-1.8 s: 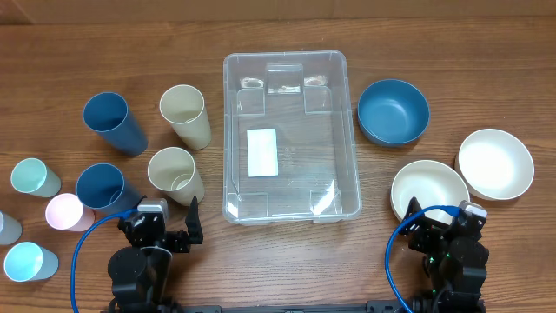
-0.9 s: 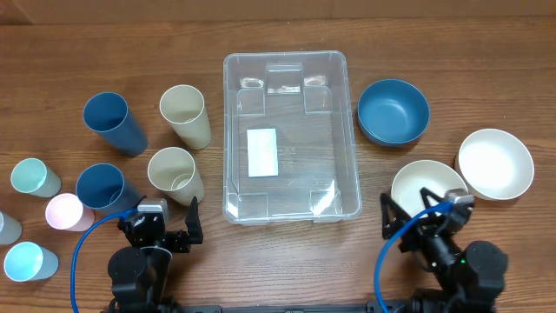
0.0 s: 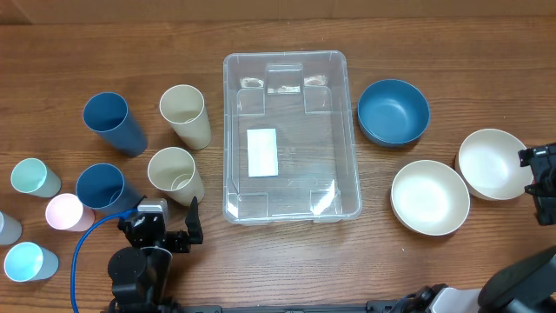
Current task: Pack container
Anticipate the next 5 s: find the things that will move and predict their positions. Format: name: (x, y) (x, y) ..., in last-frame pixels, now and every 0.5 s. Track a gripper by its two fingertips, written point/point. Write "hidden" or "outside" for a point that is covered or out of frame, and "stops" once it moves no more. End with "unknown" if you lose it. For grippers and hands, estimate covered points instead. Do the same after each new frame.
white bowl: (495, 164) (421, 142) (347, 120) (287, 104) (284, 109) (281, 115) (278, 119) stops
white bowl: (430, 197) (428, 198) (427, 199) (426, 200) (426, 200) (426, 200) (425, 199) (423, 196) (450, 183) (419, 163) (349, 139)
right gripper: (521, 157)/(527, 189) (451, 138)/(453, 163) (380, 118)/(379, 138) (331, 105)/(329, 121) (371, 123)/(376, 142) (411, 141)/(424, 163) (443, 163)/(460, 185) (442, 202)/(451, 217) (462, 194)/(470, 210) (433, 167)/(439, 183) (370, 129)/(373, 145)

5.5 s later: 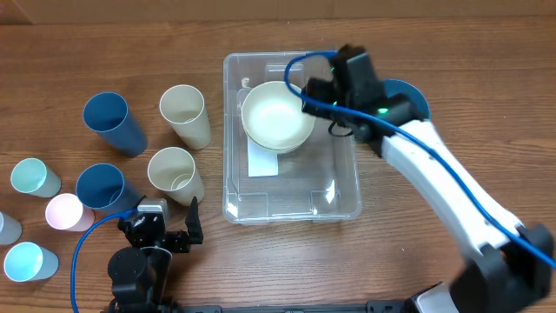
blue bowl: (394, 112) (396, 112) (397, 112) (319, 103) (288, 107) (277, 113) stops
small grey cup: (4, 228) (4, 228) (4, 228) (4, 228) (4, 228) (4, 228) (4, 228) (4, 228) hidden (4, 228) (2, 217)
left gripper: (142, 197)/(195, 197) (142, 197)/(195, 197) (142, 197)/(195, 197) (142, 197)/(195, 197) (142, 197)/(195, 197) (135, 195)/(188, 193) (98, 185)/(153, 171) (56, 158)/(103, 155) (24, 129)/(57, 150) outside outside
right gripper: (308, 91)/(307, 106) (357, 103)/(361, 117) (407, 114)/(415, 128) (351, 105)/(351, 121) (398, 90)/(406, 90) (465, 78)/(484, 63) (480, 82)/(505, 63) (489, 84)/(518, 63) stops

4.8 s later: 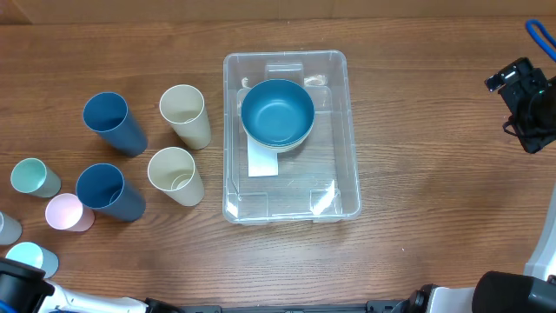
small grey cup: (4, 228) (0, 200) (282, 98) (303, 129) (323, 160) stops
small green cup: (36, 177) (36, 177) (36, 177) (36, 177) (36, 177) (36, 177) (30, 161) (70, 101) (323, 135) (325, 155) (325, 156)
left gripper: outside outside (257, 95)/(268, 101) (278, 94)/(292, 103) (299, 93)/(316, 106) (4, 100)/(19, 114) (22, 167)/(36, 177) outside (308, 123)/(316, 131) (254, 155)/(262, 166) (82, 208)/(88, 228)

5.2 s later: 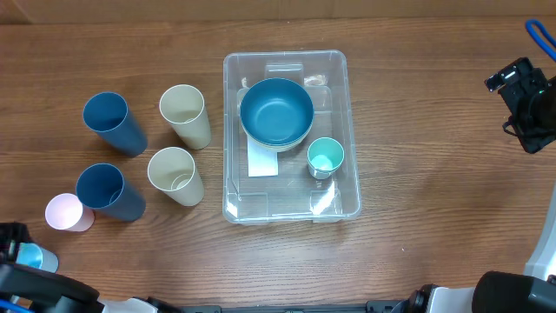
small light blue cup: (30, 262) (30, 262) (13, 195) (196, 144) (326, 145) (327, 154) stops
small pink cup: (69, 212) (69, 212) (69, 212) (69, 212) (69, 212) (69, 212) (72, 186) (77, 120) (228, 120) (327, 146) (328, 151)
left gripper: (13, 229)/(18, 253) (19, 241)/(26, 255) outside (307, 131)/(316, 138) (211, 101)/(224, 116) (50, 50)/(71, 80) (21, 149)/(33, 161) (43, 110)/(54, 120) (210, 116)/(219, 125) (278, 90)/(282, 111) (49, 66)/(69, 96)

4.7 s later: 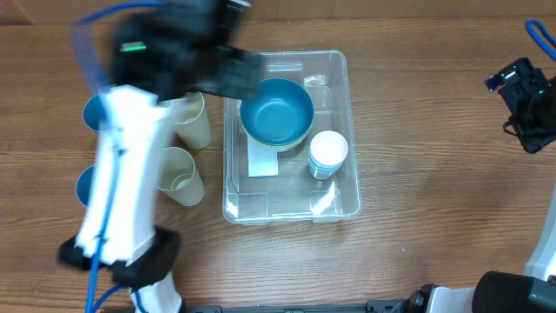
blue bowl: (276, 112) (276, 112) (276, 112) (275, 118) (271, 131) (274, 122) (279, 110) stops
tall blue cup: (115, 123) (114, 124) (171, 125) (267, 131) (288, 140) (293, 153) (290, 161) stops
tall cream cup: (186, 116) (186, 116) (186, 116) hidden (186, 116) (186, 116) (186, 116) (186, 116) (197, 111) (225, 97) (270, 137)
left gripper: (254, 63)/(254, 91) (60, 86)/(78, 105) (137, 118)/(149, 122) (238, 125)/(251, 131) (272, 128)/(283, 135) (282, 139)/(293, 146) (279, 147)/(289, 155) (229, 111)/(245, 119) (174, 94)/(189, 101) (193, 99)/(206, 102) (248, 131)/(260, 137)

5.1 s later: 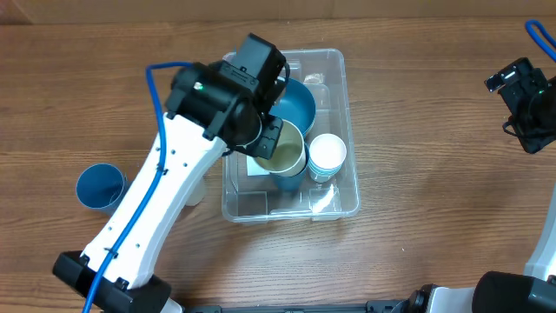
tall blue cup: (109, 191) (109, 191) (170, 167) (231, 143) (282, 139) (288, 144) stops
tall cream cup: (175, 176) (175, 176) (175, 176) (175, 176) (175, 176) (175, 176) (197, 166) (234, 149) (270, 132) (286, 137) (288, 139)
left gripper: (261, 139)/(273, 145) (129, 89)/(135, 122) (168, 106)/(178, 128) (207, 124)/(220, 134) (260, 134)/(273, 141) (203, 114)/(213, 134) (179, 105)/(190, 129) (211, 112)/(223, 127) (244, 119)/(257, 126) (151, 80)/(165, 113) (117, 68)/(134, 110)

